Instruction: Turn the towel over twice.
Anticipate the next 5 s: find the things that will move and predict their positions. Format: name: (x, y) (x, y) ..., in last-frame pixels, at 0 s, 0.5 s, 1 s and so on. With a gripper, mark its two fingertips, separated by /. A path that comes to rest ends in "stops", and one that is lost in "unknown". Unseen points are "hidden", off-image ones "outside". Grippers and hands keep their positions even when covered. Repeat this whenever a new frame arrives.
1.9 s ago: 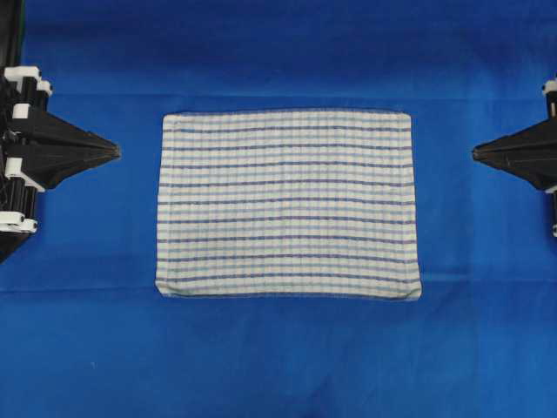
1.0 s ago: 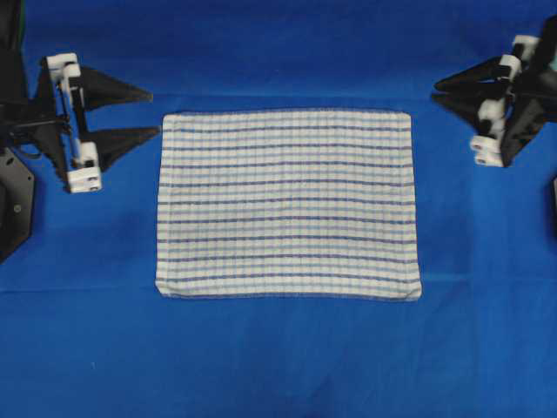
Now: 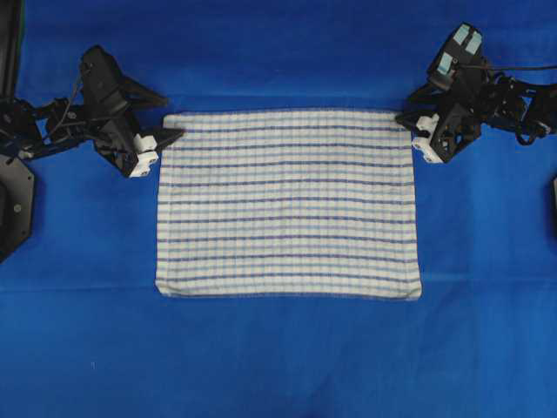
blue-striped white towel: (287, 204) (288, 202) (296, 160) (299, 43) (298, 20) (303, 63) (300, 127) (296, 147) (292, 168) (289, 185) (289, 185)
robot's left gripper: (166, 101)/(183, 133) (172, 118)/(175, 122) (179, 71)/(182, 76) outside outside (163, 66)/(165, 72) (176, 196)/(177, 202) (174, 263)/(173, 269) (172, 265)/(171, 271) (175, 252)/(171, 286) (173, 215)/(164, 265)
robot's right gripper: (394, 129)/(414, 96) (401, 118)/(408, 106) (413, 69)/(422, 57) outside outside (450, 49)/(459, 34) (422, 192)/(427, 179) (408, 273)/(410, 259) (406, 279)/(409, 264) (408, 285)/(411, 261) (410, 260)/(407, 206)

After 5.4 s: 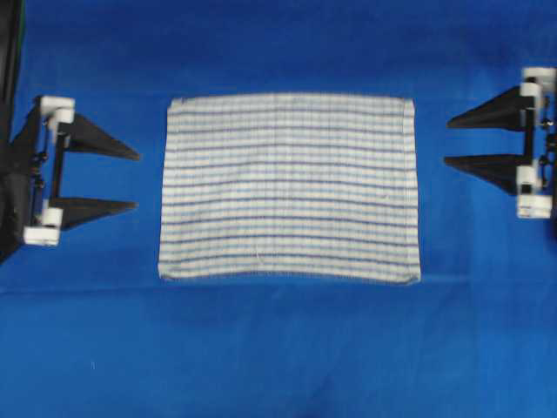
blue-striped white towel: (289, 185) (289, 185) (289, 185) (289, 185) (289, 185) (289, 185) (289, 184) (291, 139) (288, 52) (285, 12) (293, 69)
robot's left gripper: (139, 154)/(135, 208) (114, 140)/(113, 193) (120, 126)/(121, 179) (148, 92)/(163, 137) (163, 84)/(183, 123) (171, 91)/(184, 116) (176, 104)/(179, 108) (177, 61)/(180, 67) outside outside (170, 68)/(172, 74)
robot's right gripper: (447, 175)/(451, 117) (465, 169)/(470, 112) (455, 151)/(465, 96) (411, 108)/(433, 66) (392, 113)/(414, 77) (395, 110)/(412, 82) (401, 104)/(408, 92) (412, 57)/(420, 45) outside outside (426, 78)/(435, 63)

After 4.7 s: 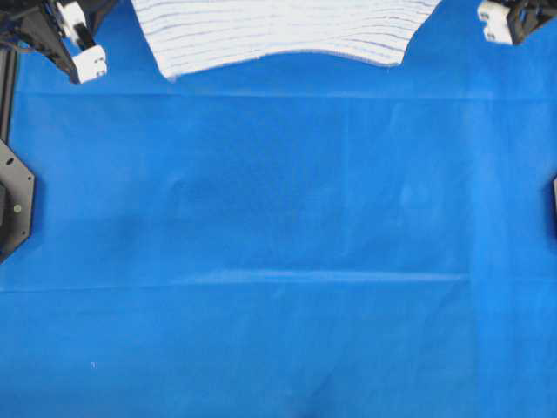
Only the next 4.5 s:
blue-striped white towel: (285, 10) (293, 96) (291, 156) (286, 182) stops
robot's left gripper: outside (186, 135)/(187, 140) (176, 237)/(175, 242) (163, 263)/(162, 269) (169, 246)/(163, 275) (169, 231)/(158, 284) (132, 172)/(119, 234) (105, 144)/(97, 207) (92, 129)/(87, 192) (81, 142)/(77, 200)
robot's right gripper: outside (417, 138)/(423, 125) (410, 257)/(414, 244) (407, 280)/(411, 266) (404, 287)/(411, 258) (395, 274)/(400, 219) (440, 209)/(443, 141) (475, 186)/(480, 118) (489, 173)/(498, 107) (517, 168)/(526, 109)

